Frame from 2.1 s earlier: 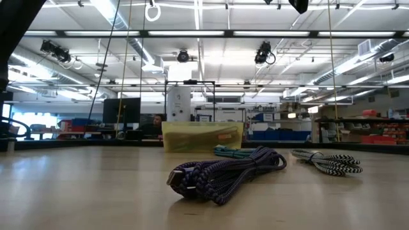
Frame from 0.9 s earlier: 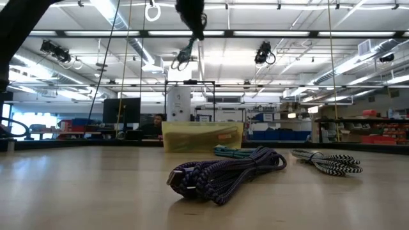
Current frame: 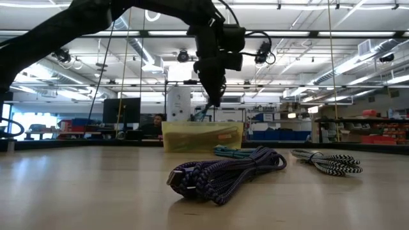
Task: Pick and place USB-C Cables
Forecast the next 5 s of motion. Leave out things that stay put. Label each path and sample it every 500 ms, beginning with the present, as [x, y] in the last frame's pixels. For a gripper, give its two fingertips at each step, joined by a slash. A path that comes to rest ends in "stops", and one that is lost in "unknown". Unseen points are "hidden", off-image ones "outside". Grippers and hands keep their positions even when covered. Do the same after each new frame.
teal braided cable: [207, 109] [200, 109] [205, 122] [205, 132] [203, 135] stops
robot's left gripper: [219, 107]/[218, 106] [211, 109]/[211, 108] [220, 117]/[219, 117] [215, 132]/[215, 132] [214, 137]/[214, 136] [220, 137]/[219, 136] [219, 137]/[218, 136] [215, 134]/[214, 131] [223, 74]/[219, 66] [237, 64]/[228, 55] [232, 131]/[219, 132]

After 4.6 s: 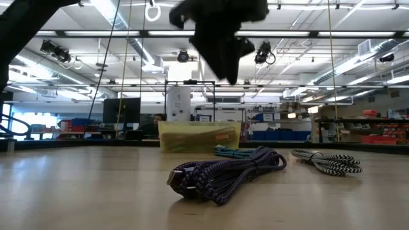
teal braided cable: [239, 152] [238, 152] [237, 152] [234, 142] [229, 125] [223, 106] [211, 76] [184, 118] [197, 125] [202, 126] [203, 130]
robot's left gripper: [232, 83]/[221, 78] [240, 130]/[227, 132] [237, 146]/[222, 148] [245, 157]/[230, 161] [235, 162]/[232, 163] [232, 93]/[230, 92] [214, 78]/[214, 78] [191, 122]/[191, 122] [202, 131]/[202, 131] [211, 128]/[211, 128] [212, 128]/[212, 128]

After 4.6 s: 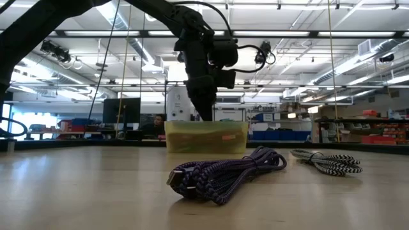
teal braided cable: [203, 127] [204, 131] [205, 135] [206, 139] hidden hidden hidden hidden hidden hidden hidden
dark braided cable: hidden hidden hidden hidden hidden hidden hidden hidden hidden [386, 152] [310, 89]
robot's left gripper: [210, 128]/[210, 128] [212, 128]/[212, 128] [214, 137]/[214, 137] [210, 137]/[212, 135] [219, 50]/[225, 37] outside outside outside outside outside outside
robot's right gripper: outside outside outside outside outside outside/[356, 19] outside outside outside outside [293, 42]/[293, 43]

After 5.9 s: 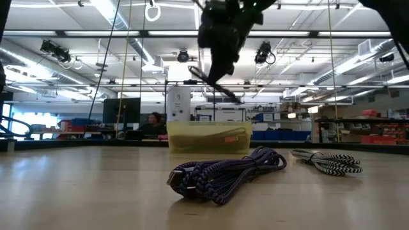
dark braided cable: [215, 85] [210, 123] [211, 132] [211, 136] stops
robot's left gripper: outside outside outside outside outside [176, 29]/[194, 10] [185, 93]/[213, 60] [195, 101]/[221, 62] [229, 98]/[254, 60] [234, 119]/[259, 89] [214, 126]/[244, 99]
robot's right gripper: [209, 82]/[209, 83] [203, 123]/[203, 123] [204, 126]/[204, 128] [213, 89]/[213, 93] [243, 53]/[245, 53] [264, 23]/[267, 25] [270, 15]/[273, 16] [269, 16]/[272, 17] [269, 15]/[271, 17] [268, 14]/[270, 16] [265, 11]/[267, 14]

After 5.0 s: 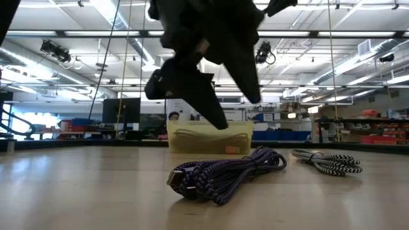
purple braided cable: [226, 174] [229, 175] [238, 173] [236, 77] [189, 2] [209, 29] [206, 53] [209, 91] [212, 103] [214, 116] [214, 129]
robot's left gripper: [217, 127]/[247, 102] [240, 175]/[272, 159] [249, 181]/[254, 179] [250, 89]/[253, 87] [201, 2]/[201, 1] [211, 31]/[211, 30] [210, 55]/[210, 54] [212, 92]/[211, 92] [214, 105]/[213, 105] [215, 122]/[215, 121] [216, 131]/[216, 130]

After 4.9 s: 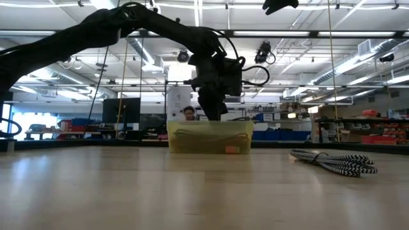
purple braided cable: [215, 127] [213, 134] [212, 139] hidden hidden hidden hidden hidden hidden hidden hidden
robot's left gripper: [217, 130]/[216, 129] [213, 137]/[213, 137] [214, 139]/[213, 134] [214, 111]/[215, 104] [196, 28]/[198, 14] outside outside outside stops
robot's right gripper: [262, 7]/[265, 12] [262, 7]/[265, 12] [262, 7]/[265, 12] [262, 7]/[265, 12] [272, 9]/[274, 17] [329, 29]/[331, 42] [260, 80]/[279, 95] [307, 140]/[332, 148] [309, 136]/[332, 141] [303, 140]/[325, 144] [302, 139]/[324, 143]

